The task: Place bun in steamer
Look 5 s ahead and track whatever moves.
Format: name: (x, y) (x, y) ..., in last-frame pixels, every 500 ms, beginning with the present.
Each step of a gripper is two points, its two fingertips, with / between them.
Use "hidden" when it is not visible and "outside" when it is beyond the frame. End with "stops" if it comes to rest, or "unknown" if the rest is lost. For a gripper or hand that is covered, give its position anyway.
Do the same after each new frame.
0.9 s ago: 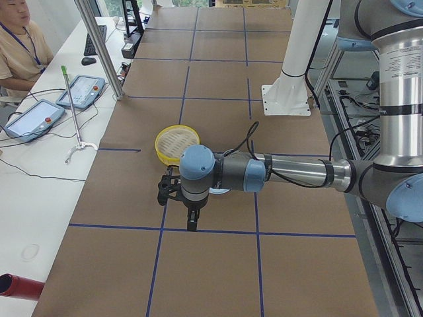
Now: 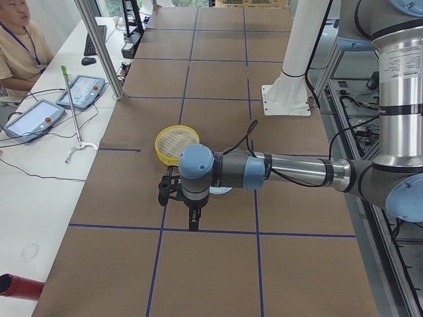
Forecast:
white bun: hidden hidden (218, 181) (218, 181) (218, 181) (218, 181) (218, 181) (214, 173) (208, 163) (190, 146) (181, 139)
black robot gripper: (194, 230)/(194, 223) (191, 221)/(193, 213) (189, 211)/(191, 204) (197, 199)/(199, 192) (210, 187)/(211, 180) (211, 187)/(213, 180) (213, 188)/(215, 180) (211, 180)/(213, 173) (207, 168)/(209, 162) (190, 150)/(191, 144) (183, 143)/(183, 137)

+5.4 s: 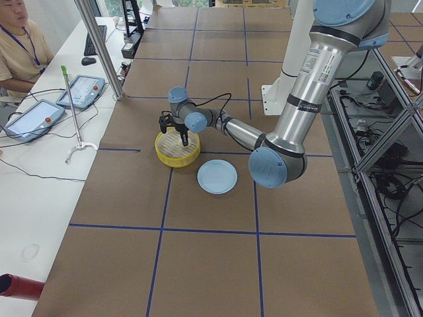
black robot gripper: (186, 145)/(186, 140) (184, 146)/(184, 140) (182, 147)/(182, 141) (179, 148)/(180, 141) (176, 149)/(177, 141) (167, 151)/(168, 144) (171, 191)/(173, 184) (180, 222)/(182, 214) (193, 231)/(194, 224) (204, 236)/(205, 229) (209, 231)/(210, 224)

